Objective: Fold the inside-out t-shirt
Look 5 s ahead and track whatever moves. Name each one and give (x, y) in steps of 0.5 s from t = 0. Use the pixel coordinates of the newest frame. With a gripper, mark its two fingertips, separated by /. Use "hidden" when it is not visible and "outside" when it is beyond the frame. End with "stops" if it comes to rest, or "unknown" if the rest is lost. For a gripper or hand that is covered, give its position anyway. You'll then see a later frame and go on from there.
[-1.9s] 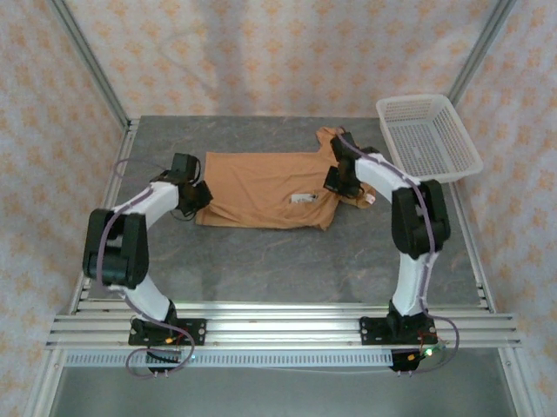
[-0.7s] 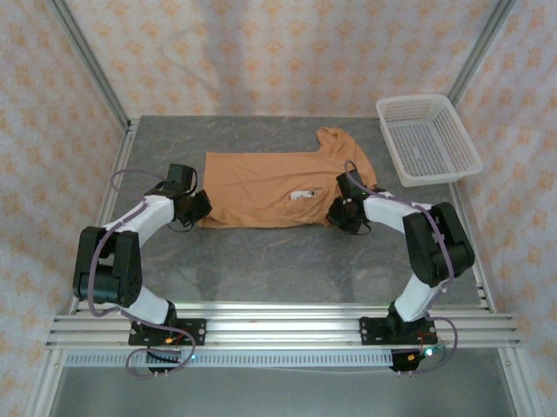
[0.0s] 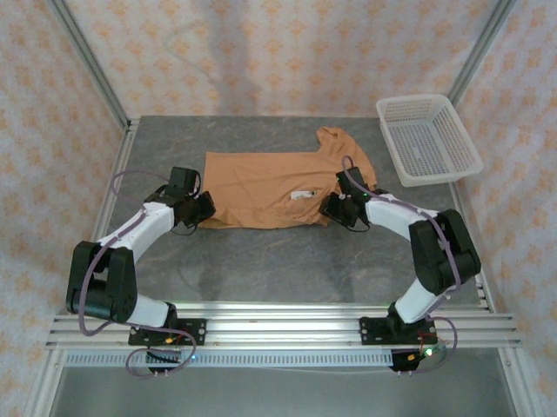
robot's right gripper: (323, 210)/(333, 215) (329, 216)/(329, 216) (345, 204)/(345, 204) (313, 169)/(329, 171) (328, 212)/(343, 215) (342, 193)/(342, 193) (331, 182)/(331, 182) (329, 188)/(333, 189) (312, 183)/(317, 184) (337, 224)/(349, 227) (334, 225)/(341, 227)

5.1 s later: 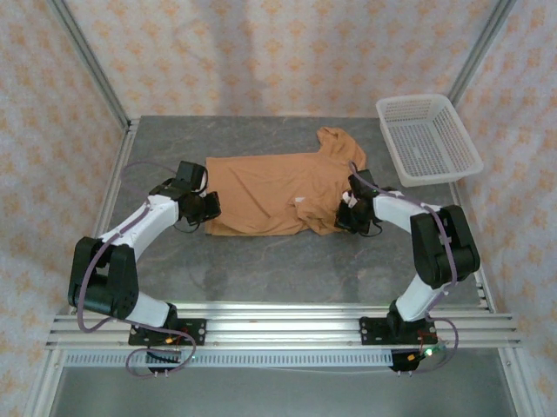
orange t-shirt: (285, 189) (292, 171) (296, 130) (284, 213) (277, 187) (271, 124) (270, 176) (269, 196) (268, 199) (265, 203) (265, 203)
robot's left gripper: (216, 212)/(216, 212) (195, 148)/(196, 147) (134, 107)/(134, 107) (165, 149)/(165, 149) (191, 71)/(191, 71) (163, 75)/(164, 74) (196, 240)/(197, 240) (192, 236)/(192, 236) (190, 247)/(191, 246) (171, 236)/(179, 226) (190, 200)/(196, 194)
robot's right gripper: (338, 226)/(340, 227) (362, 125)/(362, 125) (439, 88)/(439, 88) (401, 133)/(401, 133) (367, 50)/(367, 50) (385, 74)/(385, 74) (348, 241)/(348, 241) (354, 237)/(354, 237) (362, 245)/(362, 245) (366, 216)/(378, 228) (313, 176)/(323, 185)

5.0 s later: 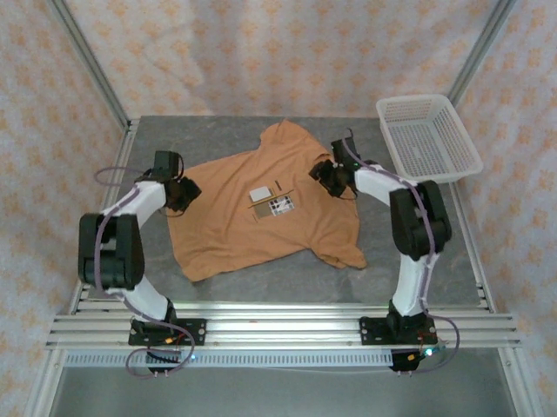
orange t-shirt: (265, 203) (273, 197) (282, 192) (291, 186) (291, 186) (291, 186) (291, 186) (291, 186) (291, 187) stops
robot's left gripper: (190, 200)/(196, 194) (206, 168)/(211, 164) (240, 149)/(246, 146) (222, 190)/(230, 186) (206, 229)/(213, 225) (207, 229)/(212, 225) (207, 229)/(212, 226) (208, 229)/(212, 226) (208, 229)/(211, 226) (208, 228)/(211, 226) (209, 223)/(211, 221)
robot's right gripper: (313, 176)/(323, 186) (320, 150)/(328, 160) (348, 155)/(357, 165) (329, 230)/(334, 231) (337, 253)/(343, 256) (335, 252)/(343, 257) (331, 252)/(340, 259) (337, 253)/(339, 254) (328, 255)/(328, 255) (304, 279)/(316, 280) (334, 248)/(348, 255)

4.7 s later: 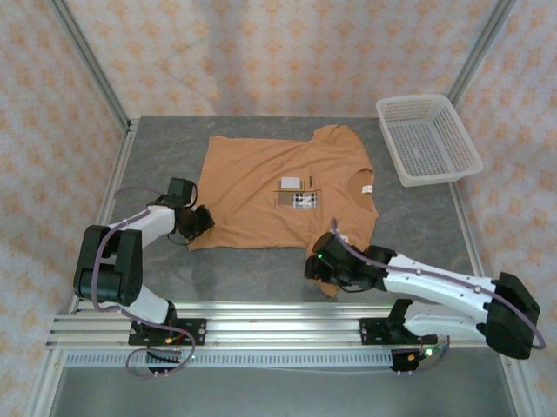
orange t-shirt: (292, 195) (291, 189) (291, 185) (291, 186) (291, 187) (291, 187) (291, 180) (290, 182) (287, 196) (286, 184) (284, 154)
robot's left gripper: (208, 227)/(211, 225) (208, 218)/(210, 217) (203, 213)/(209, 209) (191, 238)/(199, 232) (194, 241)/(197, 239) (194, 235)/(195, 234) (189, 223)/(190, 223) (173, 209)/(173, 209) (197, 222)/(197, 222) (199, 217)/(199, 217) (151, 107)/(151, 107)
robot's right gripper: (310, 269)/(326, 272) (350, 238)/(363, 247) (350, 204)/(365, 211) (356, 234)/(370, 241) (357, 257)/(371, 265) (351, 257)/(361, 263) (363, 240)/(363, 240) (390, 221)/(390, 221) (355, 256)/(355, 256) (357, 219)/(357, 219) (407, 95)/(407, 95)

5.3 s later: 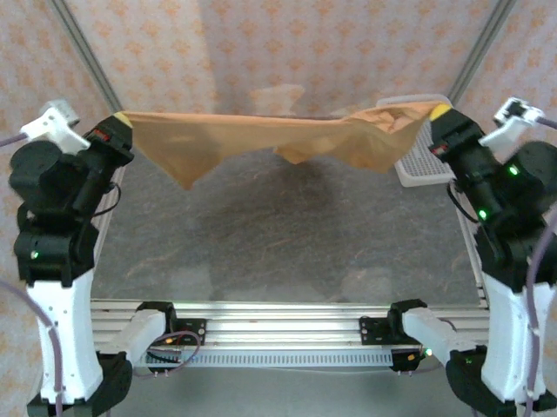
orange t-shirt: (283, 136) (278, 205) (295, 217) (297, 225) (294, 217) (286, 190) (286, 189) (286, 189) (286, 189) (285, 194) (284, 200)
robot's left gripper: (120, 117)/(121, 116) (124, 111)/(124, 111) (189, 133)/(200, 125) (220, 165)/(238, 155) (208, 185)/(222, 172) (198, 166)/(213, 154) (186, 190)/(200, 180) (188, 239)/(202, 229) (185, 237)/(198, 227) (189, 234)/(191, 231) (178, 229)/(178, 228)
robot's right gripper: (439, 108)/(439, 108) (451, 94)/(451, 94) (348, 75)/(363, 87) (331, 151)/(349, 162) (327, 163)/(343, 174) (318, 131)/(332, 143) (320, 164)/(337, 174) (338, 252)/(347, 257) (328, 275)/(337, 280) (335, 277)/(335, 277) (361, 267)/(361, 267)

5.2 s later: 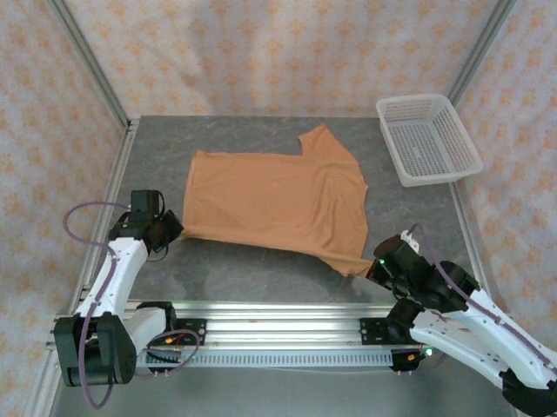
orange t-shirt: (284, 202) (283, 201) (281, 197) (281, 193) (281, 190) (281, 190) (281, 190) (281, 190) (276, 192) (276, 200) (278, 203)
robot's left gripper: (174, 230)/(174, 230) (178, 226)/(178, 225) (181, 208)/(181, 208) (180, 200)/(181, 200) (183, 196)/(183, 196) (182, 197)/(196, 190) (187, 221)/(197, 213) (197, 218)/(205, 210) (180, 223)/(186, 214) (184, 235)/(192, 226) (178, 210)/(190, 201)
robot's right gripper: (375, 268)/(375, 268) (357, 243)/(357, 243) (345, 201)/(345, 201) (352, 186)/(352, 186) (352, 181)/(352, 181) (333, 169)/(346, 173) (338, 210)/(354, 217) (331, 225)/(346, 233) (340, 229)/(353, 236) (347, 234)/(362, 241) (334, 199)/(347, 205)

